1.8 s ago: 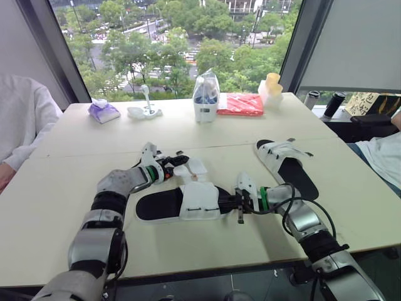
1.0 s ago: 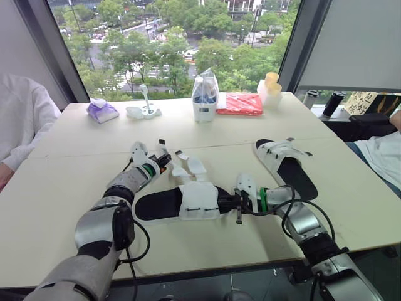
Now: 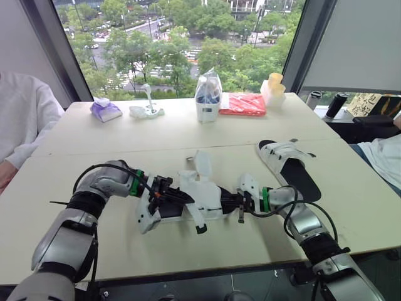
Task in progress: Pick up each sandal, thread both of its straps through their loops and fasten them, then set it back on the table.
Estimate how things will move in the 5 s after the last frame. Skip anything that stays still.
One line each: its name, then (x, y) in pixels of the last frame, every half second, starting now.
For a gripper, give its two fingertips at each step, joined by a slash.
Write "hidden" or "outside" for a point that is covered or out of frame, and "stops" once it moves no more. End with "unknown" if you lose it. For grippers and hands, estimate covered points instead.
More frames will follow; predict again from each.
left gripper: (194, 200)/(194, 202) (178, 170)/(179, 196) (185, 201)/(180, 206) (195, 242)/(184, 219) (207, 227)/(199, 214) (200, 190)/(195, 185) (200, 179)/(198, 177) (203, 183)/(199, 182) (202, 188)/(198, 186) (200, 192)/(197, 190) (199, 201)/(196, 199)

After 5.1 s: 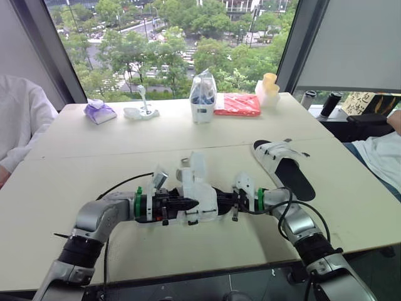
left gripper: (199, 203)/(196, 201) (182, 227)/(175, 213) (192, 236)/(185, 222) (198, 234)/(195, 229) (190, 255)/(187, 252) (197, 196)/(194, 194) (190, 169)/(187, 167) (190, 169)/(187, 167) (193, 168)/(190, 166) (189, 163)/(186, 160) (181, 154)/(178, 153)

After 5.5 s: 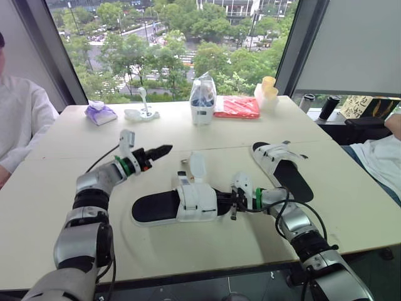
left gripper: (173, 146)/(170, 145) (191, 151)/(187, 150) (209, 156)/(204, 154) (206, 143)/(202, 142) (201, 130)/(195, 128) (201, 142)/(199, 142) (204, 161)/(202, 163) (204, 169)/(201, 175) (203, 170)/(196, 180) (185, 155)/(176, 163) (164, 137)/(151, 141)

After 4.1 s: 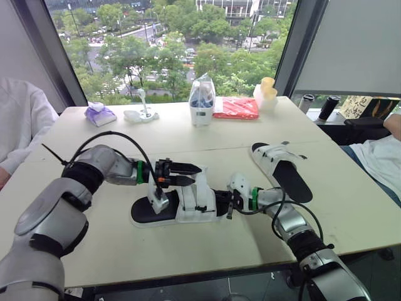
left gripper: (202, 170)/(195, 181) (181, 152)/(171, 159) (160, 133)/(146, 137) (152, 132)/(137, 132) (162, 158)/(149, 154) (173, 183)/(162, 176) (201, 193)/(189, 183) (211, 184)/(205, 181) (211, 177)/(207, 175) (210, 186)/(206, 185) (209, 187)/(206, 186)

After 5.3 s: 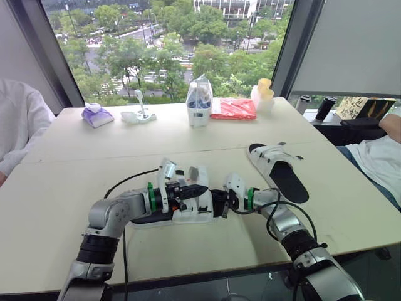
left gripper: (209, 188)/(206, 186) (211, 189)/(207, 187) (203, 192)/(200, 190) (205, 189)/(202, 187) (207, 187)/(204, 186) (208, 189)/(204, 187) (206, 193)/(203, 191) (203, 200)/(200, 198) (207, 193)/(204, 191) (202, 188)/(199, 186) (202, 193)/(199, 191)

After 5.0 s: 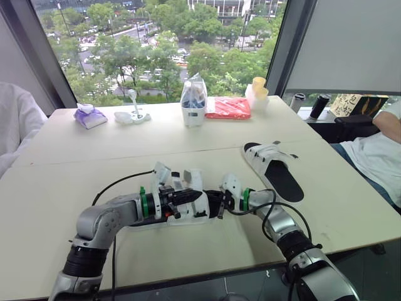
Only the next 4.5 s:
left gripper: (202, 193)/(199, 191) (200, 197)/(197, 195) (201, 196)/(198, 194) (197, 207)/(193, 201) (192, 222)/(186, 211) (187, 236)/(179, 221) (194, 232)/(188, 221) (204, 224)/(200, 219) (206, 224)/(203, 220) (206, 225)/(204, 222)

